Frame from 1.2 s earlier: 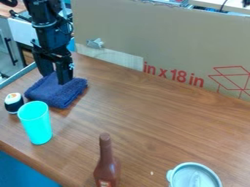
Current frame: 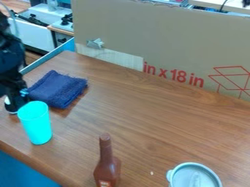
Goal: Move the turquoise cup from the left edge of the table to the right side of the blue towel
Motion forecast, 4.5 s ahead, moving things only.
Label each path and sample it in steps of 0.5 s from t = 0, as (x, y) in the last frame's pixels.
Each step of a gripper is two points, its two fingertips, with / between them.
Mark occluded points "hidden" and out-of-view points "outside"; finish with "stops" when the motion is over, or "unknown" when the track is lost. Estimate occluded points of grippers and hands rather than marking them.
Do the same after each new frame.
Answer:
turquoise cup: (36, 123) (36, 123) (33, 124) (35, 121) (70, 96) (98, 89) (113, 92) (115, 91) stops
black robot gripper: (0, 98)/(15, 112) (8, 109)/(25, 118) (12, 116)/(27, 121) (18, 114)/(25, 116) (54, 88)/(60, 90) (84, 81)/(89, 83) (101, 85)/(106, 85) (100, 79)/(109, 81) (97, 71)/(112, 74) (65, 57)/(86, 65)

